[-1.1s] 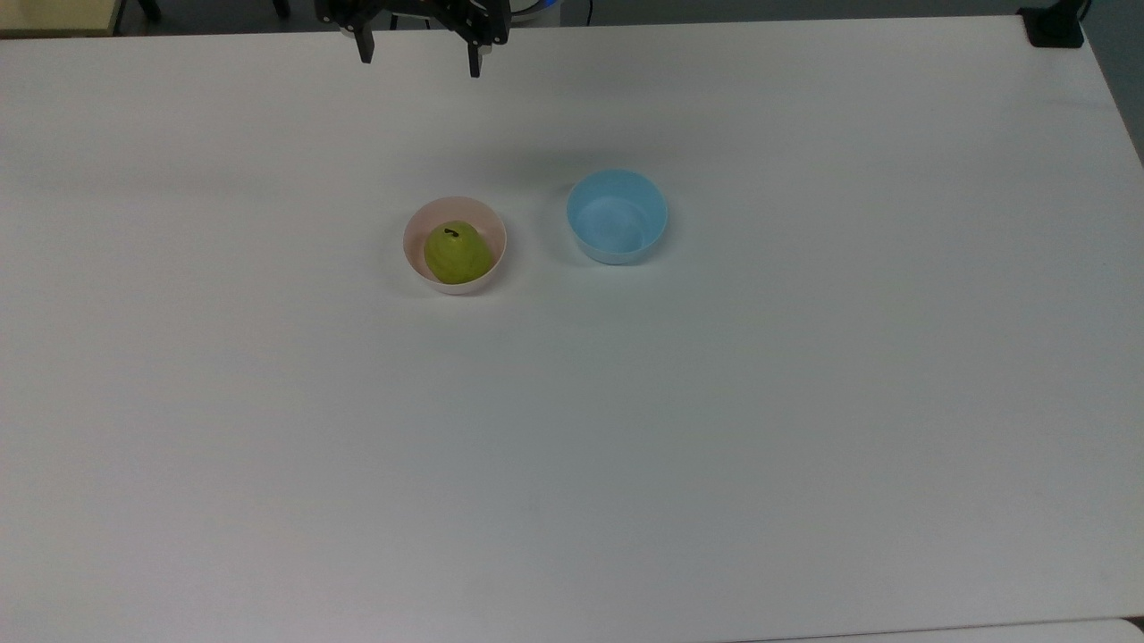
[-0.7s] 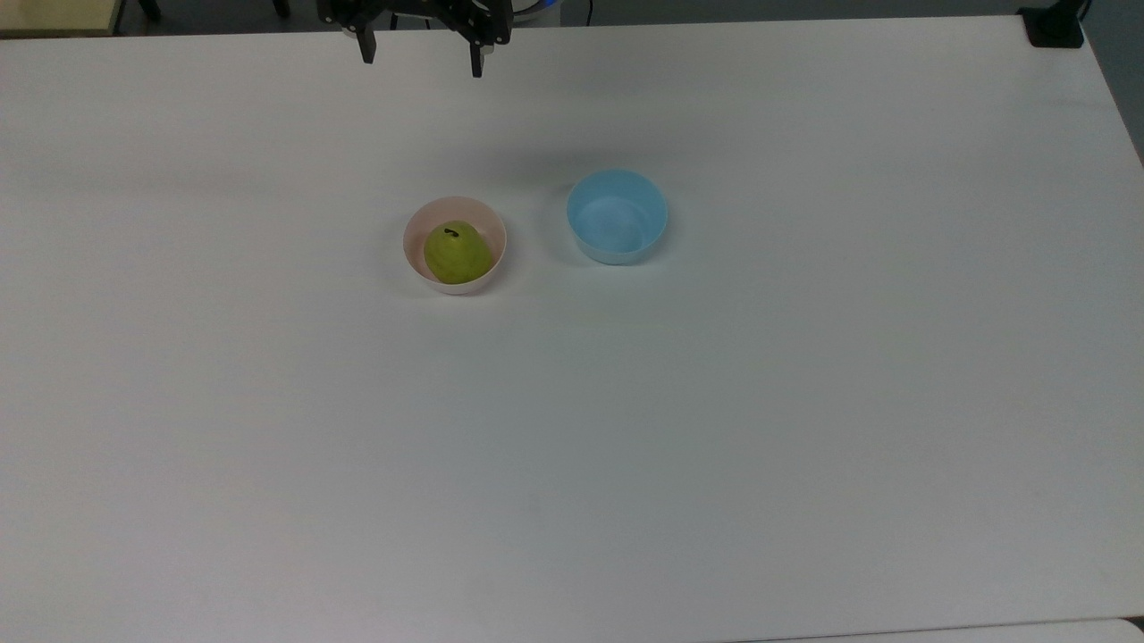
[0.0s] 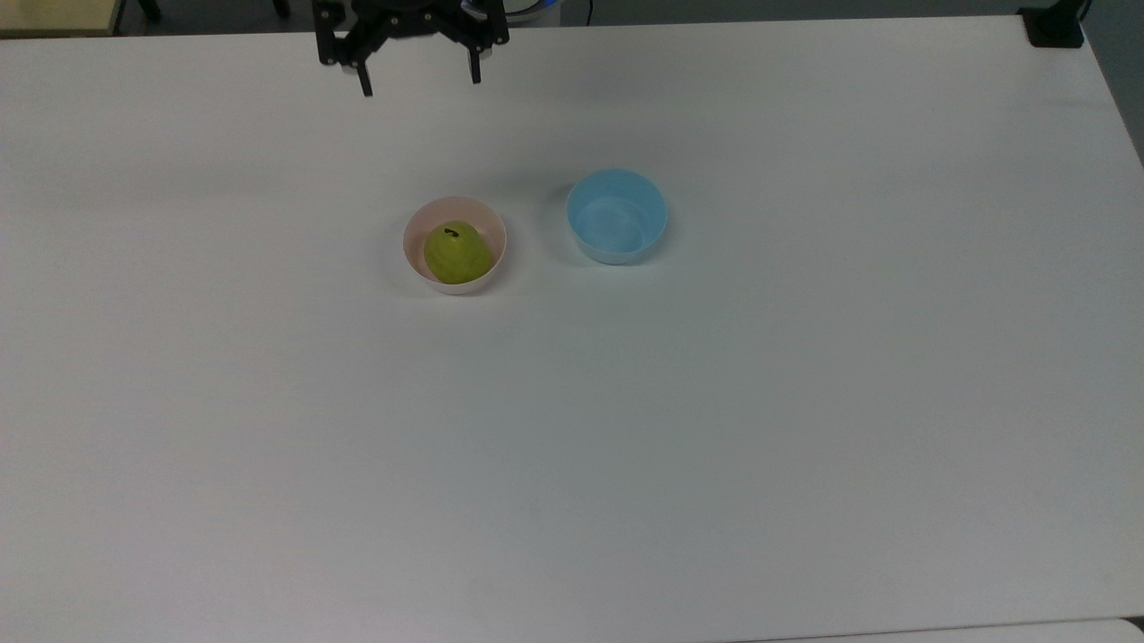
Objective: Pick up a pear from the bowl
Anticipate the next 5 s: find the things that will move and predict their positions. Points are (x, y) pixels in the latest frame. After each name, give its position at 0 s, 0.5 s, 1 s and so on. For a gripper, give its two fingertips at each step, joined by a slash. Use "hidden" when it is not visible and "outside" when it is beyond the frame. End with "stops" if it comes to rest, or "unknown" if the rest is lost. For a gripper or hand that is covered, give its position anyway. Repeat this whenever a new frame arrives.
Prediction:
green pear: (458, 252) (458, 252) (458, 252) (458, 252) (457, 253) (455, 242) (454, 210) (408, 198) (324, 221) (270, 257) (257, 269)
black two-finger gripper: (368, 95)/(477, 82) (386, 182)/(481, 160) (404, 231)/(486, 203) (413, 256)/(487, 229) (420, 263)/(484, 238) (424, 250)/(481, 229) (421, 216)/(482, 195) (373, 199)/(441, 188) (289, 215)/(358, 216) (237, 247)/(302, 252) (213, 255)/(295, 264)

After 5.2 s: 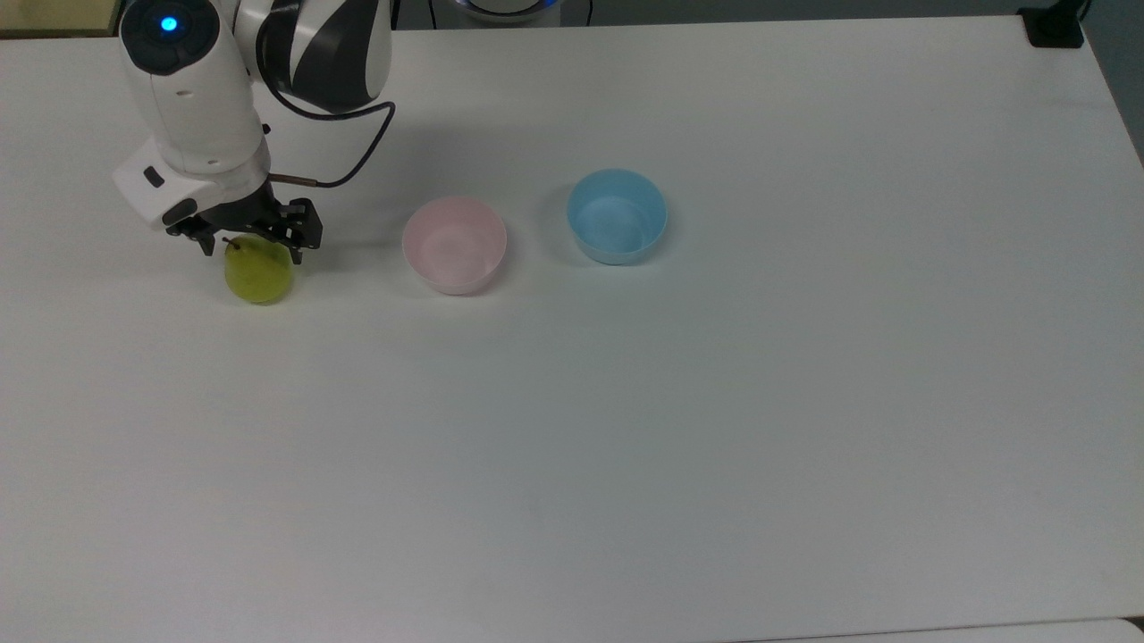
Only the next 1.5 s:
black two-finger gripper: (207, 254)/(298, 264) (301, 214)/(397, 225) (380, 160)/(483, 170) (396, 113)/(500, 122)

